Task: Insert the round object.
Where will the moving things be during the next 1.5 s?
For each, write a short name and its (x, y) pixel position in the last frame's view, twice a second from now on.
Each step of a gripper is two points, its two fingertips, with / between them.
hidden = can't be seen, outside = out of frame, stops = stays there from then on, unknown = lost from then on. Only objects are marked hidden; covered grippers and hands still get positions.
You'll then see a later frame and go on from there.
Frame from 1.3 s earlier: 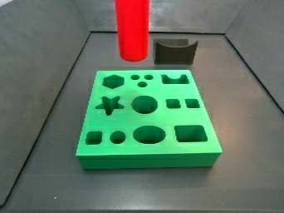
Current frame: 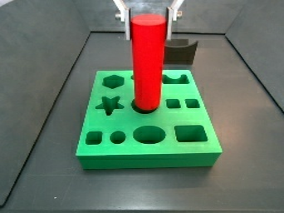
red cylinder: (148, 64) (144, 72) (140, 80) (138, 88)
green shape-sorter block: (147, 119) (145, 119) (143, 120) (140, 120)
robot gripper: (129, 39)/(168, 39) (126, 48)/(163, 49) (122, 58)/(159, 59) (120, 69)/(155, 69)

